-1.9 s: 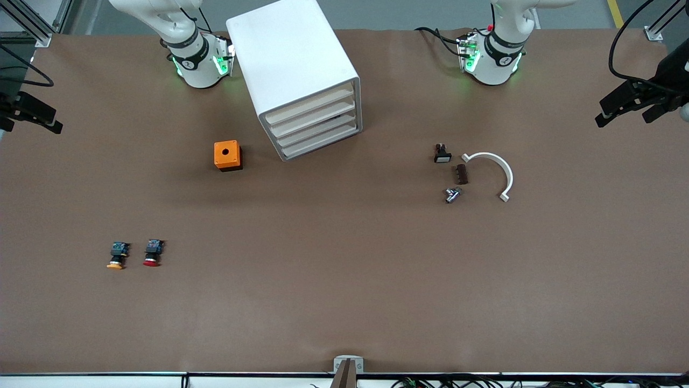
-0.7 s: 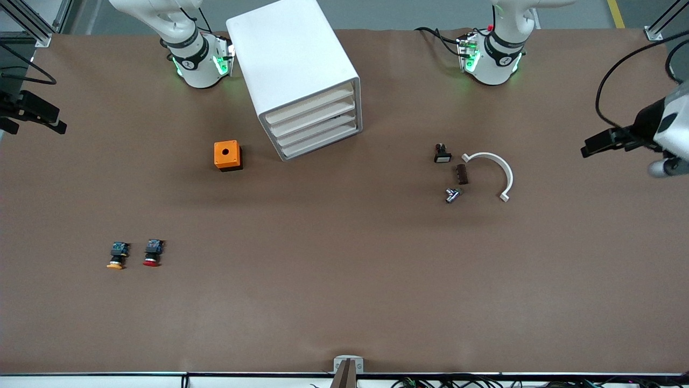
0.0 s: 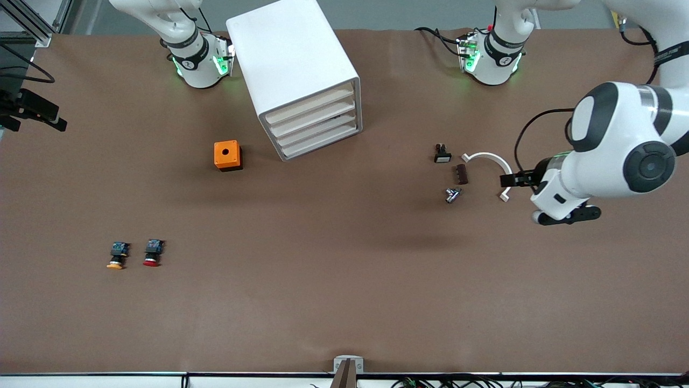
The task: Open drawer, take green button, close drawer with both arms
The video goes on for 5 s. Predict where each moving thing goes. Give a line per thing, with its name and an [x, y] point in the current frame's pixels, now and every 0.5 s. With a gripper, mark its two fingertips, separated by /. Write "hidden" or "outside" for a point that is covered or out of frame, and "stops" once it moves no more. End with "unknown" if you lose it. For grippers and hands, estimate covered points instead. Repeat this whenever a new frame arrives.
robot's left gripper: [505, 181]/[540, 176] [445, 186]/[473, 171] [402, 189]/[417, 160] [374, 171]/[381, 145] [364, 156]/[367, 135] [354, 141]/[355, 129] [349, 135]/[350, 126] [345, 127]/[344, 117] [342, 117]/[341, 110] [342, 116]/[342, 112] [345, 122]/[345, 119]

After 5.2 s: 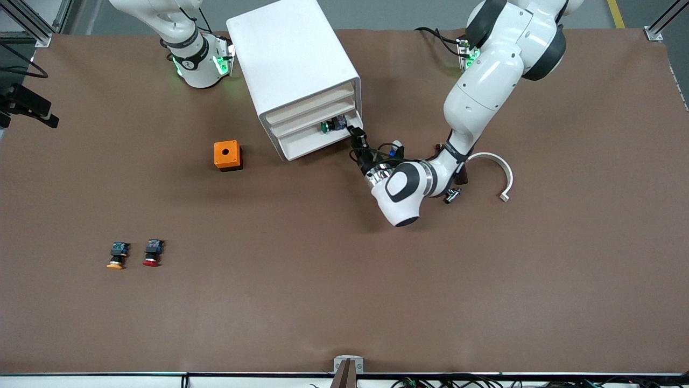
green push button: [334, 124] [341, 139] [346, 148] [350, 155] stops
white drawer: [317, 130] [322, 140] [325, 146] [327, 150] stops
robot's left gripper: [348, 128]/[348, 126] [357, 142]/[357, 140] [362, 151]/[362, 148] [367, 159]/[367, 156] [374, 175]/[377, 161] [388, 203]/[397, 179] [402, 226]/[413, 200] [409, 247]/[422, 219] [427, 262]/[442, 235] [429, 262]/[449, 237] [416, 254]/[438, 231]
robot's right gripper: [10, 123]/[56, 124] [6, 125]/[53, 126] [6, 125]/[53, 126] [3, 125]/[50, 125] [13, 134]/[57, 135] [27, 159]/[69, 161] [32, 163]/[73, 166] [78, 156]/[114, 167] [144, 148]/[176, 165] [209, 135]/[238, 156] [254, 138]/[279, 160]

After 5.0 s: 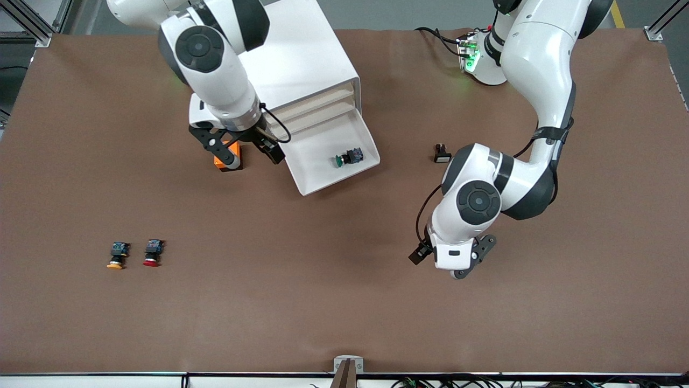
robot's left gripper: [417, 255]/[439, 232] [414, 251]/[436, 228] [411, 249]/[434, 227] [411, 249]/[434, 227] [411, 249]/[434, 227] [411, 249]/[434, 227] [411, 249]/[434, 227] [411, 249]/[434, 227] [411, 249]/[433, 227] [406, 247]/[429, 225] [404, 244]/[427, 223]
robot's right gripper: [252, 138]/[277, 160] [281, 142]/[304, 163] [298, 144]/[319, 165] [315, 148]/[334, 170] [324, 153]/[342, 175] [333, 149]/[349, 172] [338, 146]/[353, 169] [342, 148]/[356, 170] [345, 146]/[358, 167] stops

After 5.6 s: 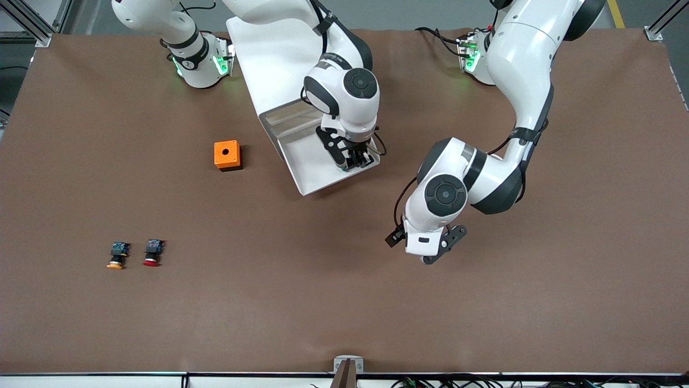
green push button: [351, 158] [342, 162] [333, 166] [297, 177] [242, 195] [188, 213] [161, 232] [157, 244] [164, 253] [173, 253] [180, 253]
white drawer: [328, 151] [328, 151] [328, 151] [328, 151] [328, 151] [328, 151] [322, 140] [317, 131] [314, 125] stops
robot's left gripper: [394, 238]/[418, 218] [394, 238]/[418, 218] [390, 235]/[414, 215] [368, 220]/[393, 204] [348, 202]/[373, 189] [334, 189]/[359, 176] [319, 174]/[345, 162] [309, 161]/[334, 149] [300, 147]/[324, 135] [298, 144]/[322, 132] [295, 141]/[318, 128]
robot's right gripper: [351, 153]/[359, 164] [345, 153]/[354, 163] [327, 158]/[337, 168] [292, 163]/[303, 173] [244, 177]/[257, 186] [183, 200]/[197, 206] [157, 220]/[171, 225] [151, 234]/[164, 238] [160, 245]/[172, 249] [168, 248]/[180, 251] [176, 247]/[188, 249]

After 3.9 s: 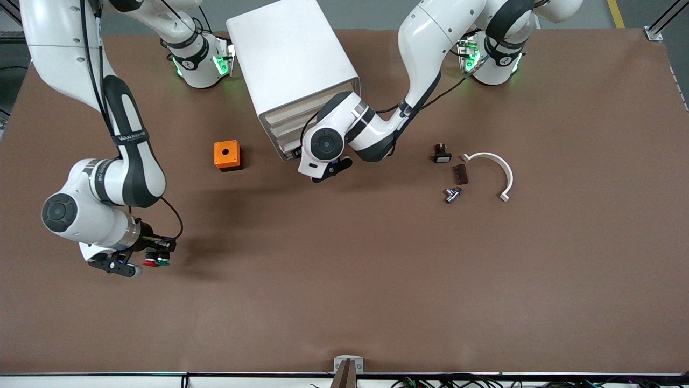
green push button: [163, 253] [171, 253] [179, 253] [184, 254] [189, 254] stops
robot's left gripper: [301, 149]/[326, 137] [298, 145]/[322, 132] [295, 140]/[318, 127] [304, 166]/[327, 149] [339, 201]/[362, 181] [367, 219]/[389, 197] [423, 217]/[451, 199] [496, 188]/[532, 178] [555, 154]/[593, 150] [585, 150]/[626, 150] [600, 169]/[643, 170]
robot's right gripper: [159, 244]/[171, 247] [167, 248]/[178, 251] [175, 246]/[186, 248] [181, 249]/[193, 250] [184, 249]/[196, 251] [184, 249]/[196, 251] [179, 248]/[200, 250] [175, 247]/[202, 250] [162, 240]/[189, 244] [121, 219]/[151, 222] [94, 198]/[128, 201]

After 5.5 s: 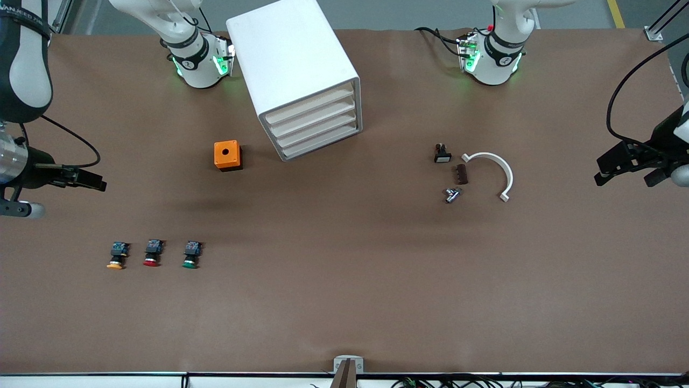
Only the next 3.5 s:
robot's left gripper: [599, 183]/[645, 183] [607, 179]/[652, 178] [591, 177]/[634, 177] [589, 173]/[632, 173] [592, 172]/[635, 172] [599, 163]/[643, 163] [602, 153]/[646, 153] [603, 151]/[648, 150]
robot's right gripper: [65, 183]/[102, 186] [47, 167]/[87, 171] [45, 167]/[85, 171] [32, 167]/[73, 172] [11, 153]/[56, 158] outside/[44, 156] outside/[42, 150] outside/[40, 141]

